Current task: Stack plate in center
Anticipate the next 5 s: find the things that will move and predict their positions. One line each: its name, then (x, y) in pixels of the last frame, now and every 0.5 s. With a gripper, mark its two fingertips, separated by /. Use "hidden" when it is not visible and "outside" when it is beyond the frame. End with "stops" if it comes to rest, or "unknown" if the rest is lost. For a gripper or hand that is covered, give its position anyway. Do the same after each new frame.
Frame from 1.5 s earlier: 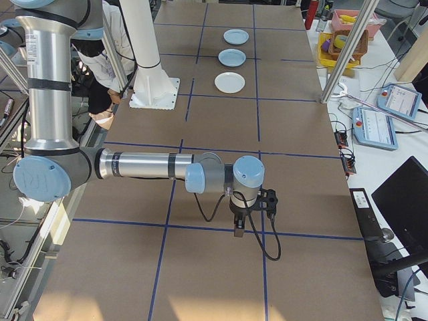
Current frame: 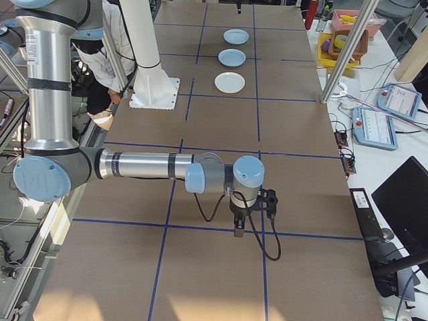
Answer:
light blue plate: (236, 37) (236, 37) (236, 37) (236, 37) (235, 37) (235, 36) (239, 33) (240, 38) (237, 49) (232, 57) (232, 57)
left gripper: (239, 14)/(239, 11) (238, 21)/(238, 18) (236, 28)/(236, 25) (235, 30)/(235, 28) (234, 31)/(234, 29) (234, 32)/(234, 30) (236, 28)/(236, 27) (236, 33)/(236, 31) (233, 41)/(232, 40) (231, 45)/(229, 43) (230, 55)/(227, 53)

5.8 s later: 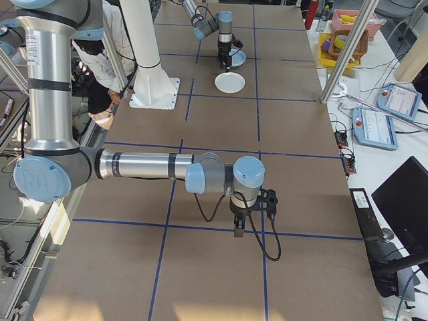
white plate: (229, 82) (229, 82) (230, 78) (230, 71) (231, 64) (231, 58) (231, 52) (232, 55) stops
left gripper: (228, 72)/(225, 69) (227, 75)/(225, 73) (226, 71)/(225, 69) (226, 63)/(225, 62) (227, 57)/(226, 55) (228, 50)/(228, 49) (230, 44)/(229, 43) (233, 39)/(232, 36) (238, 25)/(236, 22) (241, 13)/(240, 10) outside

